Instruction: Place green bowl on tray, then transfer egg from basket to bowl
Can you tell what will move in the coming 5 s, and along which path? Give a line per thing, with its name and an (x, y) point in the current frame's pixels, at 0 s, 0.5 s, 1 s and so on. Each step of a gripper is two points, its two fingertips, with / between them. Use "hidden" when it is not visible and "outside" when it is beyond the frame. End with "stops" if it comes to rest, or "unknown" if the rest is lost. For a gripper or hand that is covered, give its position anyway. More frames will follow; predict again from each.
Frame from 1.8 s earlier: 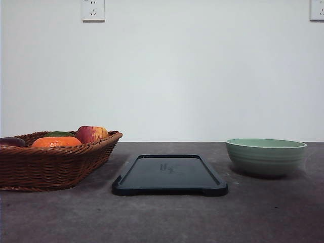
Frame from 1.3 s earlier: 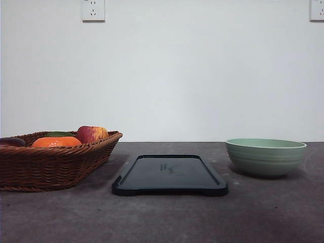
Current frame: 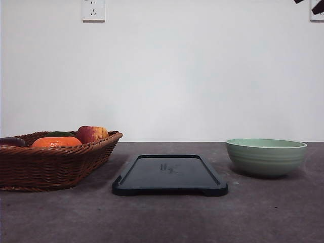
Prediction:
green bowl: (266, 157) (266, 157) (266, 157) (266, 157) (268, 156) (258, 141) (213, 125) (171, 139) (167, 152) (165, 155) (165, 155)
robot's right gripper: (295, 6)/(314, 15) (299, 50)/(322, 58) (291, 115)/(312, 121) (291, 145)/(308, 150) (301, 158)/(301, 159) (263, 119)/(263, 119) (199, 126)/(199, 126) (192, 150)/(192, 150) (185, 136)/(195, 138) (182, 94)/(192, 98) (221, 91)/(232, 95)

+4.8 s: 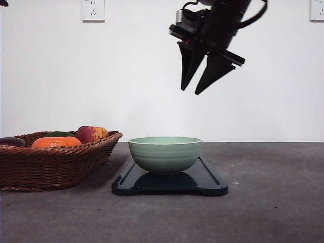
brown egg: hidden hidden hidden hidden hidden hidden hidden hidden (63, 95) (127, 72) (153, 105)
robot's left gripper: outside outside (28, 15)/outside (47, 90)/(68, 85) (56, 135)/(76, 133) (50, 163)/(70, 161) (54, 164)/(67, 163) (54, 164)/(65, 163) (70, 104)/(80, 101) (134, 78)/(143, 73) (162, 111)/(171, 109)
robot's right gripper: (180, 93)/(190, 96) (217, 91)/(228, 95) (256, 85)/(267, 90) (251, 76)/(261, 82) stops

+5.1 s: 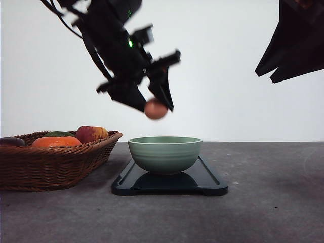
brown egg: (156, 109) (162, 147) hidden hidden hidden hidden hidden hidden hidden hidden hidden
robot's left gripper: (163, 115)/(172, 113) (171, 160)/(182, 159) (169, 161)/(187, 158) (170, 118)/(189, 113) (134, 90)/(152, 83) (40, 90)/(61, 82) (16, 97)/(17, 96) (14, 98)/(14, 98) outside outside outside
robot's right gripper: (251, 77)/(262, 82) (251, 77)/(262, 82) (251, 77)/(262, 82) (251, 77)/(262, 82) (254, 81)/(265, 86) (254, 81)/(265, 86) (259, 84)/(260, 84) (258, 81)/(259, 82) stops

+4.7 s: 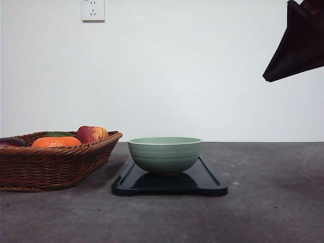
robot's right gripper: (258, 81)/(259, 81) (258, 81)/(259, 81) (298, 66)/(299, 66) outside outside stops

